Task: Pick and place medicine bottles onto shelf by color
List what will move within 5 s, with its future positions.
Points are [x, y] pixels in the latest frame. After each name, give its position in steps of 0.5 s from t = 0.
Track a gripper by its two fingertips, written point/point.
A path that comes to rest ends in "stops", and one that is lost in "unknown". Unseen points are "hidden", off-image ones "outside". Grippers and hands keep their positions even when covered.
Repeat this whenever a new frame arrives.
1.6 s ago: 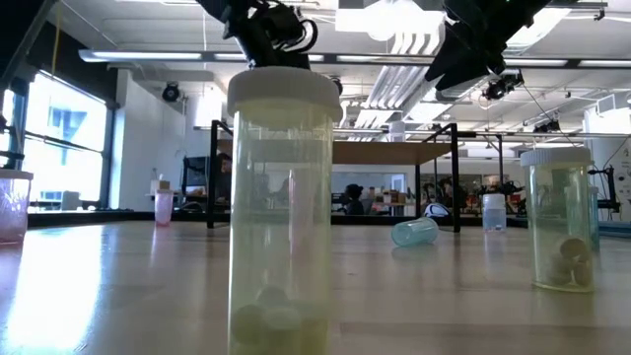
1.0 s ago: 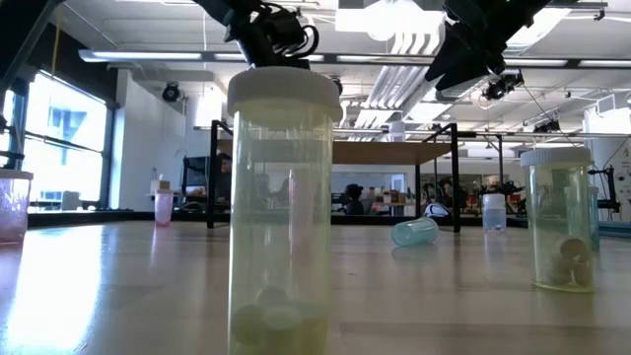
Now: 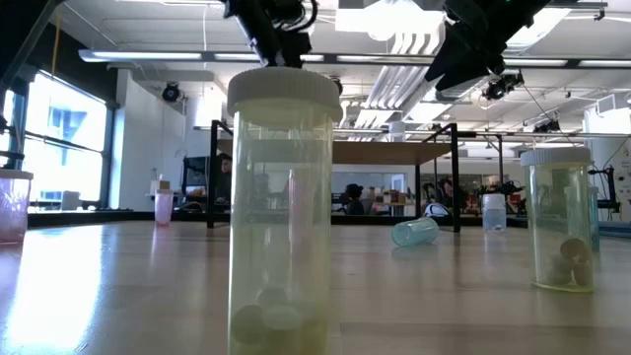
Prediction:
small pink medicine bottle: [302, 211] [302, 211] [302, 211] [302, 211] [302, 211] [302, 211] [302, 211] [302, 205] [305, 175] [326, 52] [352, 40]
robot's left gripper: [295, 103]/[302, 100] [305, 106]/[309, 101] [312, 114]/[315, 108] [311, 130]/[313, 122] [295, 142]/[299, 135] [299, 138]/[304, 130] [301, 136]/[306, 127] [301, 136]/[305, 128] [298, 138]/[302, 131] [291, 120]/[295, 113] [289, 123]/[292, 118]
robot's right gripper: [426, 80]/[436, 90] [429, 70]/[434, 83] [430, 48]/[432, 69] [390, 52]/[379, 75] [341, 90]/[322, 110] [305, 140]/[291, 152] [307, 176]/[293, 182] [299, 191]/[289, 193] [301, 150]/[295, 155] [315, 26]/[315, 34] [350, 34]/[355, 37]

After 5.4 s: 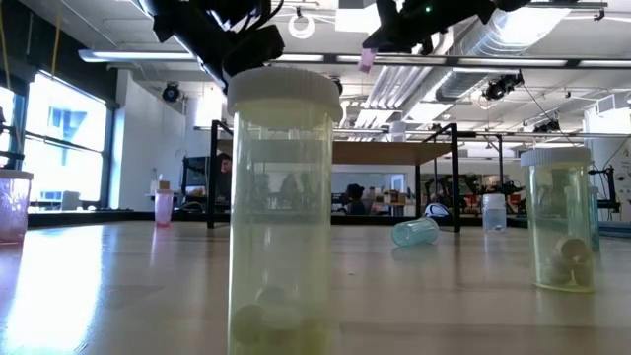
small pink medicine bottle: [370, 52] [353, 92] [347, 126] [349, 129] stops
robot's left gripper: [285, 127]/[288, 122] [268, 141]/[271, 136] [266, 142]/[268, 138] [266, 142]/[268, 138] [266, 142]/[268, 138] [266, 142]/[268, 138] [252, 124]/[255, 119] [232, 120]/[234, 113] [239, 118]/[240, 110] [245, 114]/[245, 106] [247, 112]/[248, 103]
robot's right gripper: [364, 47]/[370, 50] [340, 90]/[346, 92] [339, 119]/[345, 122] [341, 127]/[347, 130] [344, 129]/[351, 131] [343, 121]/[353, 125] [363, 90]/[372, 94] [383, 90]/[388, 96] [428, 120]/[435, 124] [487, 119]/[498, 126] [546, 104]/[558, 120]

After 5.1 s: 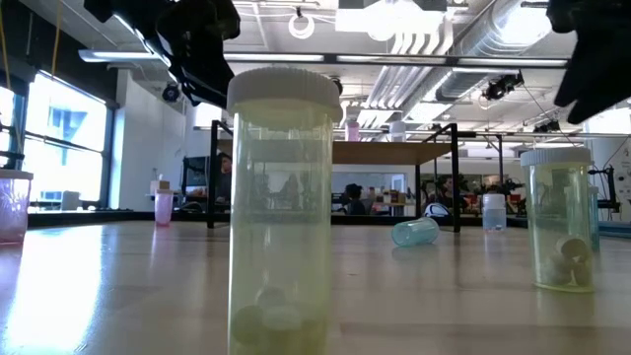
small teal medicine bottle: [587, 219] [587, 219] [587, 219] [587, 219] [587, 219] [587, 219] [587, 219] [587, 219] [587, 219] [571, 194] [517, 135]
robot's left gripper: [247, 112]/[248, 103] [252, 107]/[253, 98] [254, 105]/[255, 96] [254, 105]/[254, 97] [254, 105]/[254, 97] [254, 105]/[254, 97] [254, 105]/[254, 97] [254, 105]/[254, 97] [254, 105]/[254, 97] [254, 105]/[254, 97] [255, 101]/[252, 90]
robot's right gripper: [560, 108]/[573, 124] [628, 171]/outside outside [629, 157]/outside [610, 181]/[628, 195] [588, 202]/[612, 209] [576, 216]/[603, 218] [578, 227]/[593, 227] [576, 224]/[586, 224] [572, 213]/[581, 215] [503, 144]/[511, 148]

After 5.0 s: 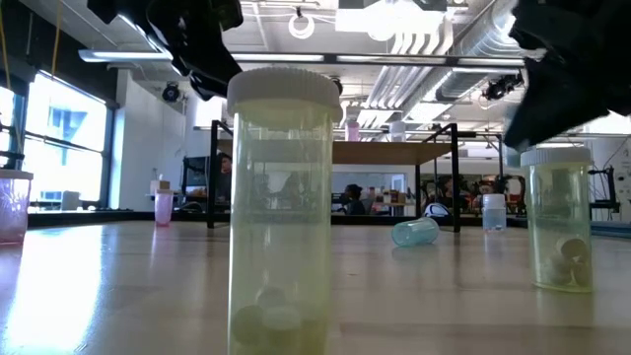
small teal medicine bottle: [517, 135] [426, 87] [365, 47] [351, 40] [338, 33] [333, 30] [333, 29] [327, 20] [298, 8] [271, 30] [256, 71]
robot's left gripper: [255, 101]/[252, 90] [284, 74]/[276, 60] [320, 72]/[316, 59] [336, 68]/[335, 54] [340, 55]/[340, 39] [340, 51]/[340, 42] [340, 51]/[340, 42] [333, 43]/[333, 34] [307, 14]/[307, 4] [275, 58]/[275, 51] [263, 87]/[264, 82]
robot's right gripper: [503, 144]/[511, 148] [417, 92]/[422, 98] [358, 51]/[360, 61] [335, 42]/[337, 52] [328, 31]/[330, 42] [328, 32]/[331, 43] [328, 32]/[331, 44] [340, 18]/[344, 44] [344, 8]/[347, 33] [331, 14]/[336, 34] [325, 0]/[330, 17]

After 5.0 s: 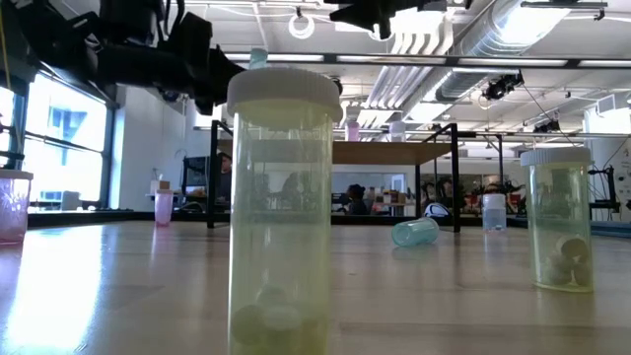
small teal medicine bottle: [256, 71] [256, 76] [257, 71] [258, 67] [258, 64] [257, 62] [257, 61] [257, 60] [258, 61] [279, 44] [294, 53]
robot's left gripper: [263, 87]/[264, 82] [262, 92]/[262, 88] [263, 90]/[263, 86] [263, 88]/[263, 84] [265, 82]/[265, 77] [265, 75]/[265, 70] [265, 77]/[265, 72] [265, 78]/[265, 73] [265, 79]/[265, 70] [265, 79]/[265, 66] [257, 65]/[258, 51]
robot's right gripper: [325, 0]/[330, 17] [304, 3]/[308, 18] [270, 37]/[271, 51] [263, 29]/[263, 44] [257, 37]/[258, 52] [254, 41]/[255, 54] [255, 45]/[256, 54] [256, 47]/[257, 54] [256, 49]/[257, 56] [271, 40]/[271, 47] [308, 23]/[310, 29]

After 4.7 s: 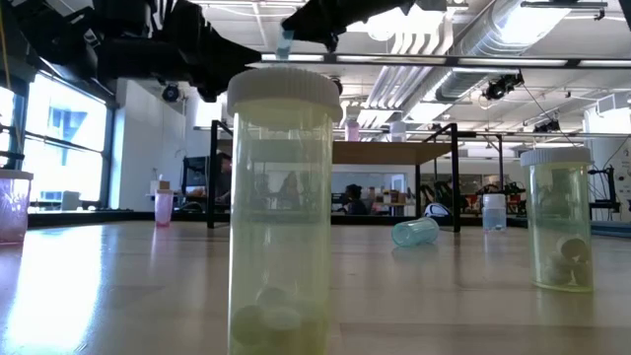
small teal medicine bottle: [287, 37] [299, 64] [312, 90] [315, 115] [316, 127] stops
robot's left gripper: [262, 72]/[262, 58] [256, 64]/[257, 50] [256, 72]/[257, 60] [256, 74]/[257, 62] [256, 75]/[257, 62] [256, 76]/[257, 63] [256, 76]/[257, 63] [252, 101]/[255, 92] [234, 96]/[232, 85] [187, 90]/[168, 78] [105, 101]/[65, 77]
robot's right gripper: [285, 28]/[286, 35] [311, 46]/[313, 51] [297, 85]/[299, 90] [290, 114]/[294, 117] [292, 122]/[296, 124] [292, 121]/[298, 126] [291, 113]/[298, 119] [295, 92]/[302, 100] [306, 57]/[309, 68] [303, 52]/[306, 63] [302, 50]/[306, 62]

